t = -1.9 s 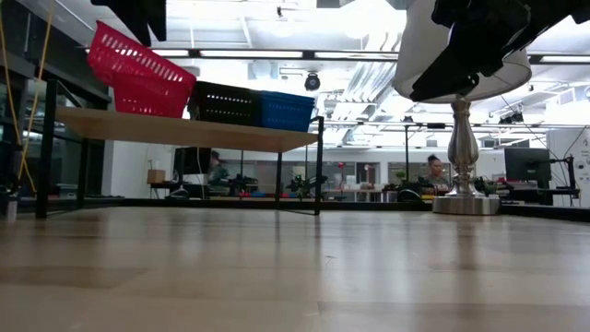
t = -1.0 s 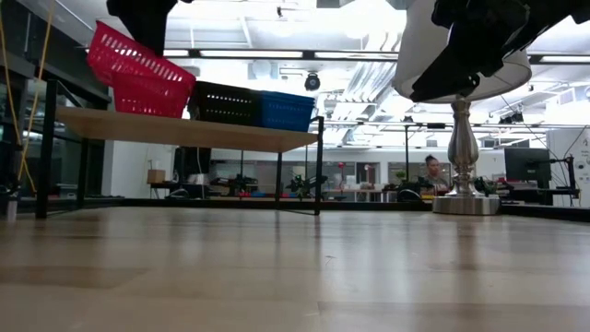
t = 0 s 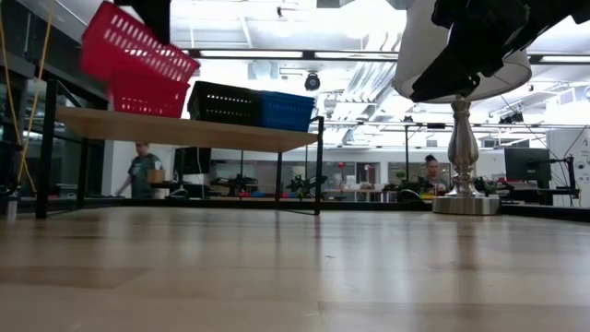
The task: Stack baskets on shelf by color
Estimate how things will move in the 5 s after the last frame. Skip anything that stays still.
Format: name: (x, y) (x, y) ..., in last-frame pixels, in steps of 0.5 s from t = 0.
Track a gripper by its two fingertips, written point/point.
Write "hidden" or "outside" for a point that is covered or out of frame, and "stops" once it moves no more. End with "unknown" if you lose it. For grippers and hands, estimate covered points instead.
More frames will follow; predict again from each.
red perforated plastic basket: (138, 49) (157, 30) (174, 11) (171, 9) (141, 36) (125, 61) (139, 59) (148, 54) (150, 55) (153, 60) (155, 65)
red perforated plastic basket: (147, 94) (147, 94) (147, 94) (147, 94) (144, 93) (136, 92) (142, 91) (150, 90) (147, 88) (150, 85) (152, 82)
robot's left gripper: (165, 45)/(165, 45) (180, 12)/(180, 12) outside outside (115, 20)/(115, 20) (95, 34)/(95, 34) (100, 37)/(100, 37) (114, 22)/(111, 24) (115, 50)/(112, 51) (120, 83)/(118, 83) (119, 74)/(117, 75)

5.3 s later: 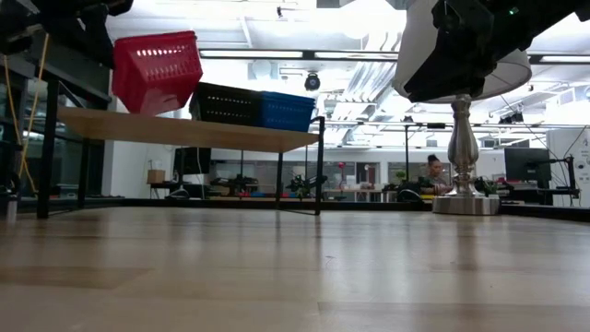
red perforated plastic basket: (157, 67) (152, 73) (148, 80) (144, 86) stops
red perforated plastic basket: (154, 80) (151, 84) (147, 88) (144, 92) stops
robot's left gripper: (120, 67)/(118, 68) (109, 48)/(108, 49) (106, 68)/(106, 68) (119, 59)/(114, 62) (152, 64)/(152, 64) (167, 70)/(167, 70) (136, 41)/(136, 41) outside outside outside outside
robot's right gripper: (404, 90)/(408, 99) (404, 90)/(408, 99) (404, 91)/(408, 99) (404, 91)/(408, 99) (404, 91)/(408, 100) (400, 116)/(404, 121) (390, 100)/(392, 106) (397, 91)/(396, 98) stops

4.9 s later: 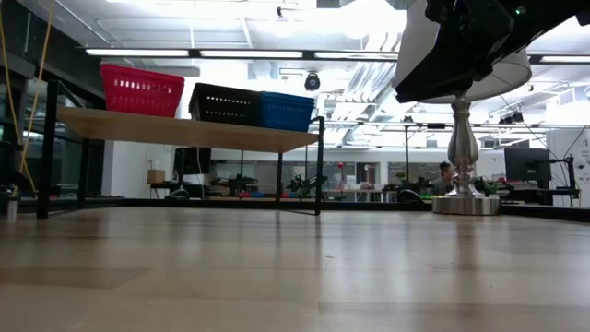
red plastic basket with label: hidden hidden hidden hidden hidden hidden hidden hidden (120, 39) (139, 67) (138, 82)
robot's left gripper: outside outside outside outside outside outside outside outside (94, 35)/(94, 35) (117, 58)/(117, 58) (117, 58)/(118, 58)

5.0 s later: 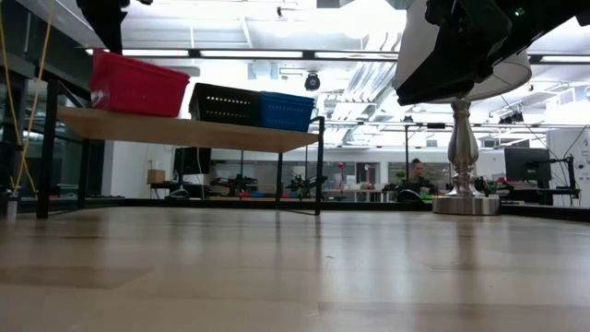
robot's left gripper: (117, 58)/(118, 58) (120, 52)/(123, 53) (132, 27)/(133, 27) (129, 53)/(129, 53) (138, 60)/(138, 60) (143, 67)/(143, 67) (135, 56)/(135, 56) (86, 71)/(86, 71) (94, 84)/(94, 84) (108, 79)/(108, 79) (128, 50)/(128, 50)

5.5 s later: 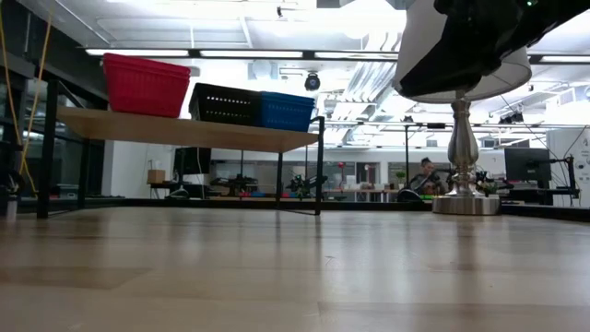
robot's left gripper: outside outside (126, 20)/(126, 20) (127, 38)/(127, 38) (116, 52)/(116, 52) (123, 62)/(123, 62) (134, 68)/(134, 68) stops
robot's right gripper: (400, 85)/(401, 93) (411, 91)/(411, 92) (444, 69)/(444, 69) (444, 67)/(444, 67) (444, 67)/(444, 67) (444, 67)/(444, 67) (444, 68)/(444, 68) (457, 42)/(457, 42) (442, 73)/(442, 73) (460, 89)/(460, 89) (470, 84)/(470, 84)

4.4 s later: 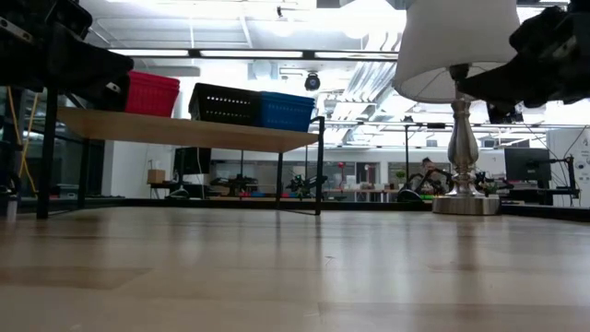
robot's left gripper: (134, 67)/(134, 67) (134, 67)/(134, 67) (134, 67)/(134, 67) (134, 67)/(134, 67) (126, 33)/(126, 33) (122, 54)/(122, 54) stops
robot's right gripper: (456, 87)/(456, 87) (470, 83)/(470, 83) stops

